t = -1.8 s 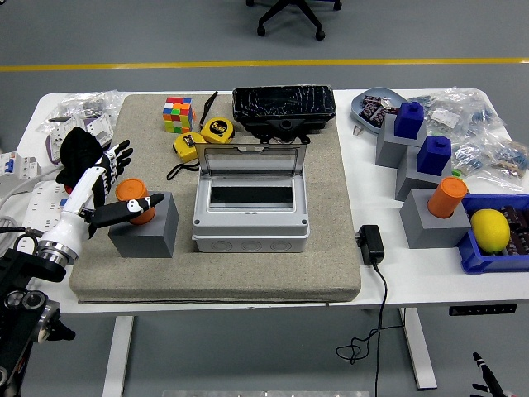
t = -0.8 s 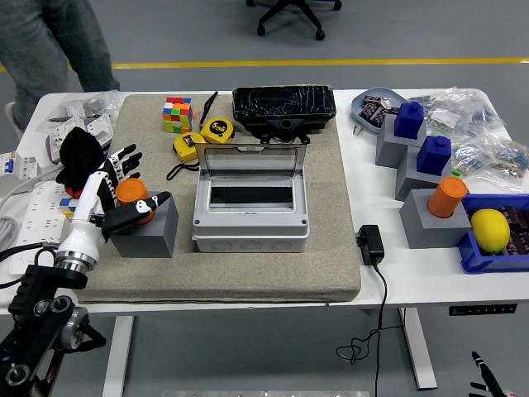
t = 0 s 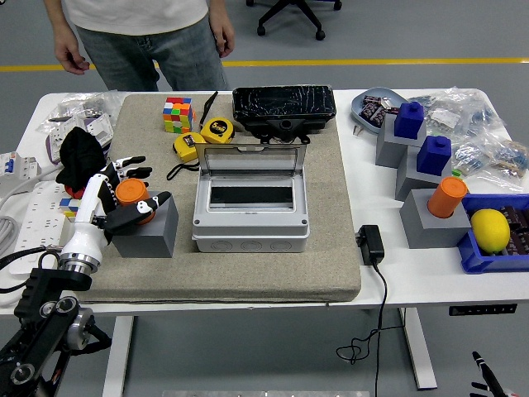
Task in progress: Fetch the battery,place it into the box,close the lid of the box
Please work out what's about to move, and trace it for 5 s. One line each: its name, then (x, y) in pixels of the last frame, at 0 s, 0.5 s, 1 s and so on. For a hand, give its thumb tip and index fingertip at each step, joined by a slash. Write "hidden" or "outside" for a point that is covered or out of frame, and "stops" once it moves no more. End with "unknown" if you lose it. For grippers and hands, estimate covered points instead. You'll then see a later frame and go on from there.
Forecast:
orange cylindrical battery: (136, 201) (136, 201) (141, 200) (142, 200) (140, 201) (139, 200) (128, 191) (149, 161) (229, 180) (279, 195) (273, 189)
left robot hand: (171, 194)/(145, 159) (176, 195)/(155, 170) (182, 193)/(161, 170) (184, 193)/(163, 171) (184, 193)/(161, 189) (185, 192)/(159, 191) (178, 175)/(146, 176) (201, 156)/(171, 147) (279, 192)/(254, 171) (325, 215)/(305, 190) (315, 209)/(297, 182)
human hand on the left: (86, 65)/(83, 73) (155, 40)/(153, 45) (173, 49)/(173, 57) (177, 51)/(177, 60) (176, 50)/(176, 59) (176, 49)/(176, 57) (176, 49)/(176, 57) (177, 49)/(177, 57) (180, 42)/(179, 49) (183, 35)/(182, 41) (183, 36)/(182, 43)
human hand on the right: (220, 50)/(222, 56) (303, 82)/(313, 87) (308, 82)/(317, 87) (311, 82)/(320, 86) (308, 81)/(317, 86) (307, 81)/(316, 86) (308, 81)/(316, 86) (312, 82)/(321, 85) (266, 120)/(280, 125) (243, 145)/(257, 154) (244, 146)/(256, 157)

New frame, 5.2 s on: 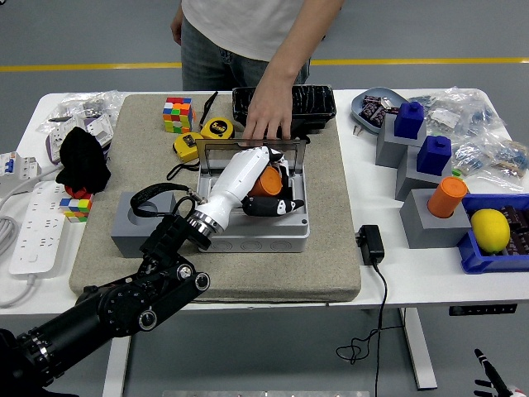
orange cylindrical battery: (264, 184) (261, 183) (261, 184) (244, 201) hidden hidden hidden hidden hidden hidden hidden
transparent hinged box lid: (251, 156) (251, 156) (251, 156) (251, 153) (251, 153) (251, 153) (251, 154) (252, 161) (253, 187) (253, 193) (253, 194)
left robot hand: (304, 203)/(287, 175) (302, 202)/(284, 174) (311, 200)/(284, 173) (317, 198)/(307, 160) (360, 189)/(351, 140) (338, 147)/(315, 78) (307, 159)/(275, 116) (309, 173)/(272, 148) (318, 198)/(283, 176) (323, 170)/(288, 148) (234, 109)/(219, 77)
human hand on the right: (245, 144)/(256, 155) (245, 143)/(255, 154) (245, 143)/(255, 154) (245, 143)/(255, 154) (244, 153)/(257, 159) (244, 159)/(259, 162) (246, 156)/(261, 162) (248, 147)/(265, 153) (245, 149)/(259, 156) (247, 149)/(260, 158) (116, 94)/(119, 103)

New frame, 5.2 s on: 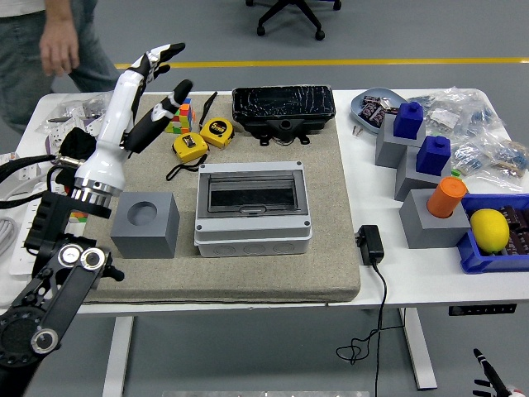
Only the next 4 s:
left robot hand: (189, 83)/(184, 45) (107, 114)/(121, 108) (84, 116)/(113, 115) (102, 120)/(124, 120) (106, 121)/(123, 121) (114, 125)/(121, 120) (116, 124)/(120, 116) (114, 122)/(117, 114) (112, 120)/(114, 112)
right robot hand: (475, 349)/(474, 381) (475, 357)/(475, 388) (467, 375)/(471, 395) (461, 387)/(467, 395) outside (453, 380)/(456, 395) (452, 372)/(458, 395) (451, 370)/(458, 395) (449, 369)/(458, 395)

